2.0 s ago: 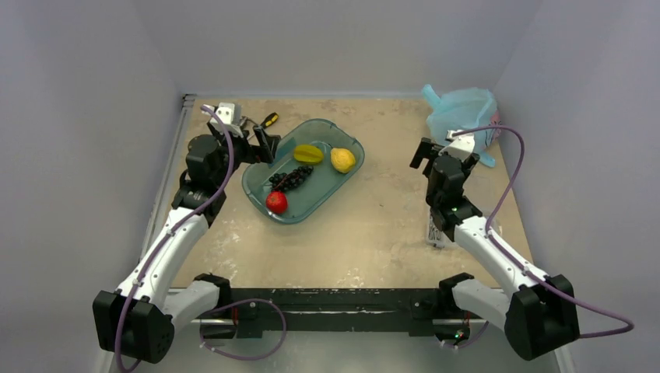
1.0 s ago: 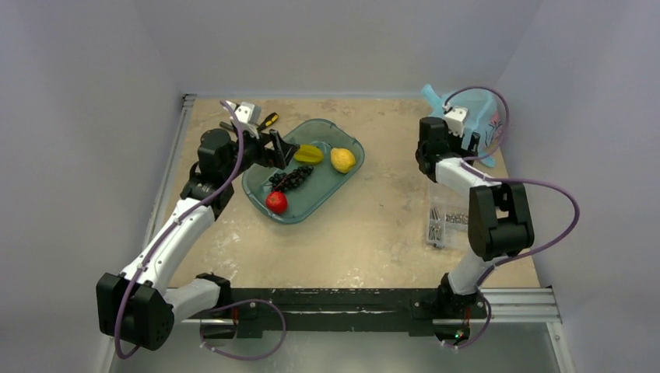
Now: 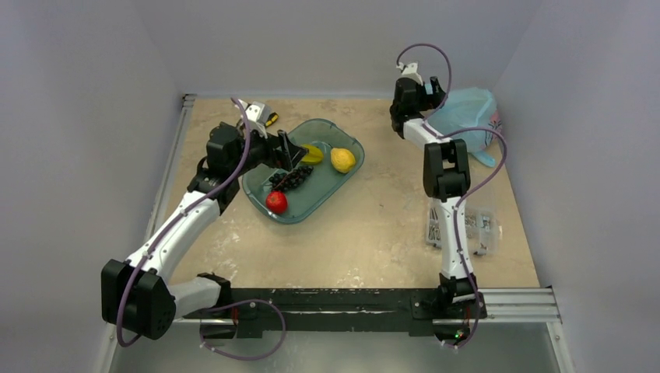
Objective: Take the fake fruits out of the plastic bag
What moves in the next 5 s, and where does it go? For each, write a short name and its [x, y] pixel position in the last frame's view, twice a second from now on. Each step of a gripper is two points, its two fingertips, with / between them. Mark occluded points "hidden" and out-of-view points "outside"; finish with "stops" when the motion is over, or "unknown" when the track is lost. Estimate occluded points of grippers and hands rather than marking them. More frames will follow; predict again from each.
light blue plastic bag: [463, 119] [448, 122] [422, 131] [396, 139] [389, 149] [379, 170] [379, 184] [382, 193] [383, 200] stops
robot's left gripper: [285, 141]/[307, 149] [287, 144]/[309, 152] [288, 144]/[310, 152] [291, 145]/[312, 154] [297, 147]/[317, 157] [308, 157]/[327, 168] [332, 171]/[350, 188] [367, 170]/[377, 182] [373, 186]/[386, 204] [372, 198]/[382, 212] [380, 210]/[380, 210]
robot's right gripper: [424, 93]/[446, 92] [426, 89]/[426, 89] [430, 62]/[430, 62] [420, 141]/[420, 141] [416, 157]/[416, 157] [389, 193]/[389, 193] [384, 212]/[393, 213] [403, 189]/[413, 194] [401, 192]/[411, 199] [401, 196]/[410, 205] [399, 202]/[408, 211]

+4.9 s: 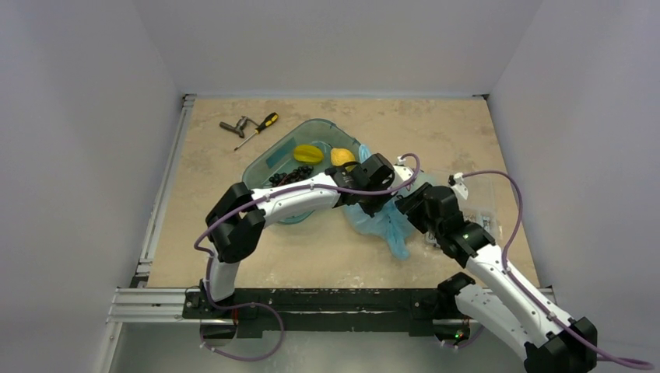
robot's left gripper: [380, 209]/[380, 210] [382, 210]/[382, 210] [379, 203]/[379, 203] [370, 186]/[370, 186] [369, 187]/[369, 187] [368, 187]/[368, 187] [369, 187]/[369, 187] [373, 188]/[373, 188] [373, 190]/[373, 190] [367, 180]/[387, 199] [375, 180]/[385, 193]
robot's right gripper: [398, 202]/[407, 211] [398, 203]/[404, 210] [406, 203]/[406, 203] [436, 205]/[436, 205] [418, 185]/[434, 193] [402, 195]/[416, 209] [404, 198]/[412, 216] [408, 194]/[412, 208] [408, 187]/[412, 202] [409, 193]/[409, 193] [406, 191]/[406, 191]

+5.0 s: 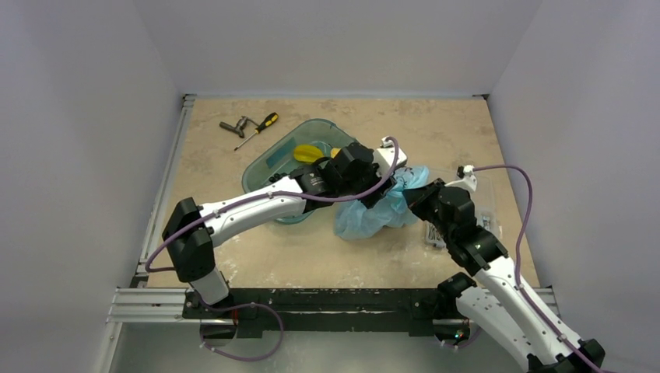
light blue plastic bag: [382, 203] [378, 206] [389, 209] [394, 210] [389, 213] [384, 213] [386, 212] [387, 211] [391, 206] [397, 208] [399, 209]
robot's left gripper: [375, 180]/[385, 194] [379, 190]/[381, 193] [382, 191]/[382, 191] [377, 187]/[377, 187] [376, 189]/[376, 189] [377, 192]/[377, 192] [379, 194]/[379, 194] [380, 192]/[380, 192] [373, 179]/[373, 179] [364, 190]/[375, 201] [377, 169]/[391, 204]
robot's right gripper: [406, 191]/[406, 191] [402, 194]/[402, 194] [426, 202]/[426, 202] [444, 207]/[444, 208] [412, 189]/[427, 191] [402, 199]/[417, 189] [385, 207]/[395, 194] [398, 194]/[398, 194] [438, 186]/[438, 186] [460, 200]/[460, 200] [453, 185]/[453, 185]

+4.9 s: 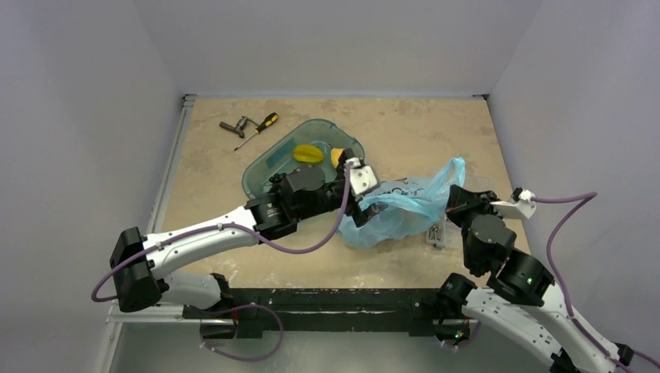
light blue plastic bag: [399, 209] [402, 206] [402, 206] [402, 206] [402, 205] [383, 205] [383, 194] [388, 190] [389, 192] [389, 191] [381, 192]
robot's left gripper: [371, 169]/[386, 203] [410, 190]/[411, 219] [424, 208]/[419, 241] [430, 219]/[423, 237] [421, 200]/[421, 200] [325, 171]/[325, 171] [330, 190]/[330, 190] [350, 191]/[350, 191] [352, 191]/[352, 191] [364, 192]/[364, 192] [346, 195]/[364, 201]
robot's right gripper: [453, 186]/[453, 186] [461, 186]/[461, 186] [460, 187]/[460, 187] [461, 187]/[461, 187] [455, 184]/[455, 184] [452, 169]/[452, 169] [456, 121]/[456, 121] [425, 137]/[460, 146] [409, 166]/[434, 177] [390, 179]/[404, 193] [394, 190]/[394, 190]

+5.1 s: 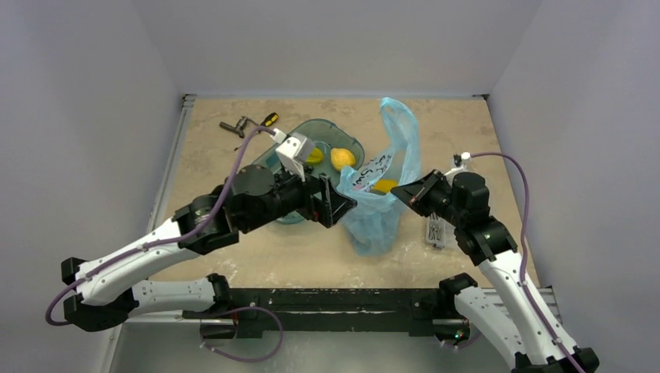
light blue plastic bag: [378, 193] [376, 192] [373, 191] [381, 192] [397, 196] [392, 196] [390, 195] [391, 200] [395, 208] [397, 215] [397, 220]
yellow fake fruit: [385, 189] [385, 188] [386, 187] hidden hidden [402, 191] [399, 191] hidden hidden [393, 192] hidden
robot's left gripper: [329, 184]/[355, 200] [329, 117]/[362, 134] [348, 174]/[374, 189] [351, 174]/[351, 174] [343, 177]/[355, 179] [328, 191]/[339, 202] [383, 187]/[396, 204] [394, 241]/[396, 244] [379, 263]/[382, 266] [381, 270]/[384, 275] [373, 246]/[384, 267]
robot's right gripper: [394, 190]/[394, 190] [396, 188]/[396, 188] [396, 187]/[396, 187] [422, 167]/[422, 167] [443, 174]/[443, 174] [427, 180]/[427, 180] [424, 178]/[424, 178] [422, 181]/[422, 181] [406, 205]/[429, 211] [385, 220]/[414, 228] [398, 242]/[398, 242]

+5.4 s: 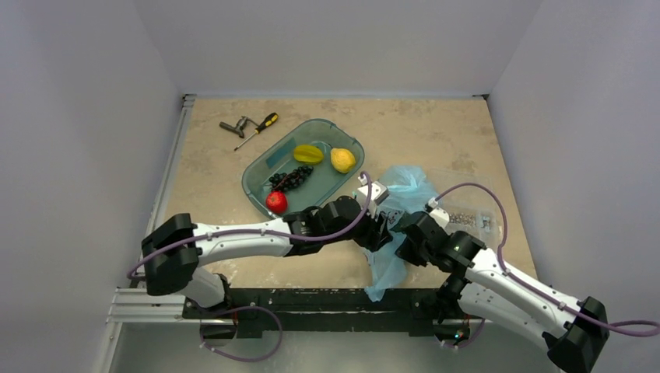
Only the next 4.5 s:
robot's left gripper: [380, 227]/[392, 237] [357, 220]/[370, 227] [340, 211]/[342, 211] [356, 240]/[366, 250] [375, 231]/[381, 234] [386, 201]/[392, 203] [374, 203]/[379, 205] [375, 206]/[387, 214] [377, 222]/[383, 228] [381, 218]/[385, 221]
robot's right gripper: [397, 252]/[397, 252] [387, 241]/[387, 241] [394, 250]/[394, 250] [392, 250]/[393, 251] [393, 246]/[393, 246] [395, 245]/[395, 245] [386, 217]/[409, 223] [395, 210]/[417, 214] [399, 214]/[402, 215] [396, 219]/[397, 220]

